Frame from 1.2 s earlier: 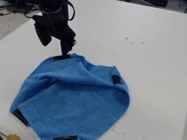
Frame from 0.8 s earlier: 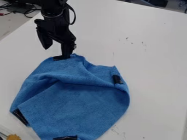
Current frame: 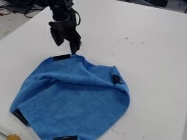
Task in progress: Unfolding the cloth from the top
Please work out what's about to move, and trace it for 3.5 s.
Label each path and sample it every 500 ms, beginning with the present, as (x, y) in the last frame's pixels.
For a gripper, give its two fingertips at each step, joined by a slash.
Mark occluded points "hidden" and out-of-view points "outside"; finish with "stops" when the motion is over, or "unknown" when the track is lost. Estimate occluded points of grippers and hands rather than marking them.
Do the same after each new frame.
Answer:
blue cloth: (70, 98) (70, 98) (71, 97) (71, 93) (69, 86) (66, 79) (65, 77) (65, 77)
black robot gripper: (59, 46)/(73, 54) (57, 53)/(70, 60) (63, 55)/(70, 57) (67, 49)/(70, 49) (67, 43)/(69, 43) (66, 38)/(69, 38) (64, 32)/(70, 36) (64, 26)/(74, 34)

